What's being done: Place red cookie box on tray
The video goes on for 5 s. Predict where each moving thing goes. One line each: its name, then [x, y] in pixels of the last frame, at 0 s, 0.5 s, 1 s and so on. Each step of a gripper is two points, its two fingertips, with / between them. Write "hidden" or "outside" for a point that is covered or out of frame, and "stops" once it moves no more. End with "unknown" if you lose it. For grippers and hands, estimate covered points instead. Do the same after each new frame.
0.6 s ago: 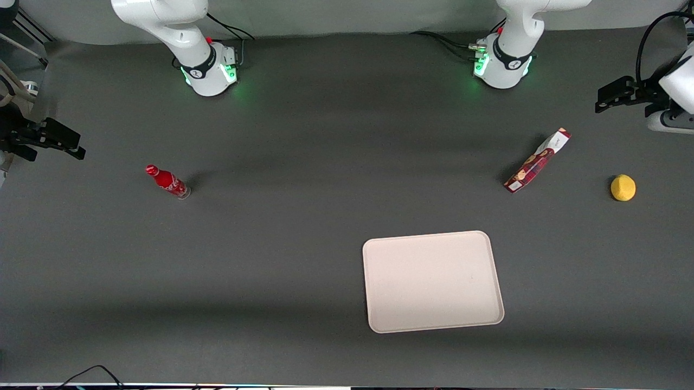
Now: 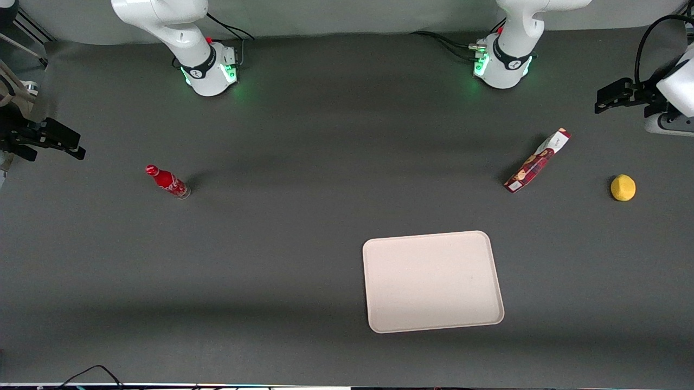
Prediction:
red cookie box: [537, 160] [537, 160] [537, 160] [538, 161] [541, 163] [544, 165] [577, 177] [559, 214] [512, 264] [494, 281] [493, 282]
gripper: [597, 110]/[643, 113] [609, 122]/[652, 134] [570, 143]/[597, 161] [539, 145]/[562, 163] [532, 152]/[544, 161] [541, 159]/[544, 161] [587, 164]/[592, 167] [556, 204]/[562, 205] [495, 268]/[500, 268] [483, 278]/[501, 277] [510, 256]/[544, 254]

